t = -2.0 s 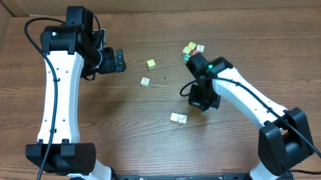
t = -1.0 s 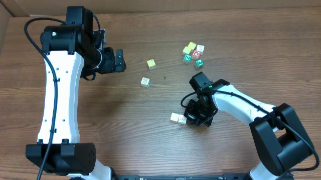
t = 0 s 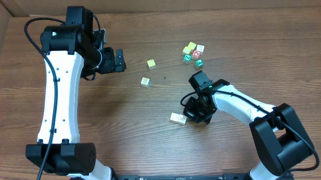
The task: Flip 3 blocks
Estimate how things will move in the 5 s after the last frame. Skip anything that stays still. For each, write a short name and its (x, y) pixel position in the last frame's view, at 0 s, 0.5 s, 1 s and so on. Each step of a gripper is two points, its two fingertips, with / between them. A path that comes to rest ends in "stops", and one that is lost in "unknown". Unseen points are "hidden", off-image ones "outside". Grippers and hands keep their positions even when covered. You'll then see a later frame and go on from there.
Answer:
robot's right gripper: (188, 120)/(188, 120) (187, 117)/(187, 117) (192, 120)/(192, 120) (188, 132)/(188, 132) (185, 131)/(185, 131) (183, 121)/(183, 121) (180, 126)/(180, 126) (180, 128)/(180, 128) (181, 127)/(181, 127) stops

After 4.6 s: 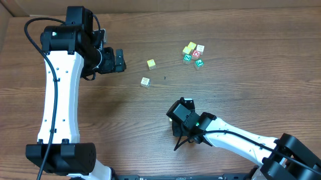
robot's left gripper: (97, 72)/(124, 67) (97, 72)/(124, 67) (97, 72)/(124, 67) (97, 72)/(124, 67) (97, 72)/(124, 67) (97, 72)/(124, 67) (97, 65)/(124, 59) (107, 64)/(131, 54) (139, 82)/(162, 83) (139, 77)/(152, 77) (141, 78)/(151, 79)
robot's right gripper: (181, 125)/(181, 125) (181, 125)/(181, 125) (180, 124)/(180, 124) (169, 114)/(171, 114) (159, 91)/(183, 93) (208, 80)/(230, 90) (224, 78)/(245, 90) stops

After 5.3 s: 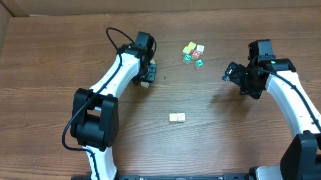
block with blue letter face: (145, 82) (145, 82) hidden hidden hidden hidden hidden hidden hidden hidden (137, 91)
robot's left gripper: (140, 77)/(150, 78) (139, 81)/(149, 82) (141, 80)/(149, 81) (142, 84)/(148, 85) (142, 80)/(149, 82) (142, 81)/(148, 83) (142, 83)/(147, 84) (140, 90)/(146, 90) (138, 95)/(155, 95) (132, 92)/(145, 90) (133, 93)/(140, 93)

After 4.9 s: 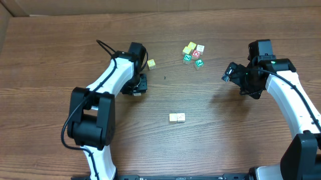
block with blue letter face: (137, 91) (137, 91) (137, 91) (137, 91) (138, 93) (140, 96) (146, 101) (160, 113) (161, 118) stops
robot's left gripper: (131, 92)/(140, 92) (133, 93)/(142, 93) (133, 86)/(141, 86) (133, 91)/(141, 91) (135, 91)/(139, 91) (138, 97)/(141, 97) (146, 100)/(151, 100) (158, 113)/(163, 113) (158, 118)/(163, 118) (154, 115)/(163, 114) (152, 116)/(152, 116)

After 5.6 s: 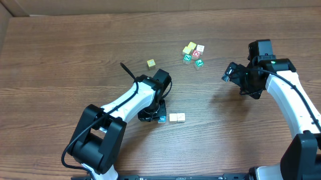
robot's left gripper: (153, 119)/(153, 119) (156, 119)/(156, 119) (157, 118)/(157, 118) (160, 119)/(160, 118) (152, 119)/(160, 118) (145, 114)/(145, 114) (143, 119)/(144, 119) (149, 118)/(149, 118) (143, 119)/(143, 119) (147, 125)/(147, 125) (151, 124)/(151, 124)
robot's right gripper: (224, 78)/(245, 90) (224, 78)/(245, 90) (224, 78)/(245, 90) (224, 78)/(245, 90) (224, 78)/(245, 90) (224, 77)/(245, 90) (225, 85)/(235, 91) (216, 111)/(216, 111) (205, 115)/(205, 115) (203, 115)/(203, 115) (201, 115)/(202, 115)

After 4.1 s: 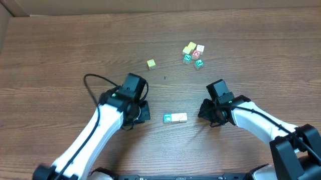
robot's left gripper: (142, 118)/(142, 118) (148, 126)/(148, 126) (153, 123)/(153, 123) (154, 122)/(154, 122) (156, 120)/(156, 120) (159, 122)/(159, 122) stops
robot's right gripper: (204, 115)/(204, 115) (202, 115)/(203, 115) (201, 116)/(202, 116) (201, 119)/(201, 119) (200, 117)/(200, 117) (198, 116)/(198, 116) (194, 117)/(194, 117) (192, 117)/(192, 117) (189, 118)/(189, 118) stops

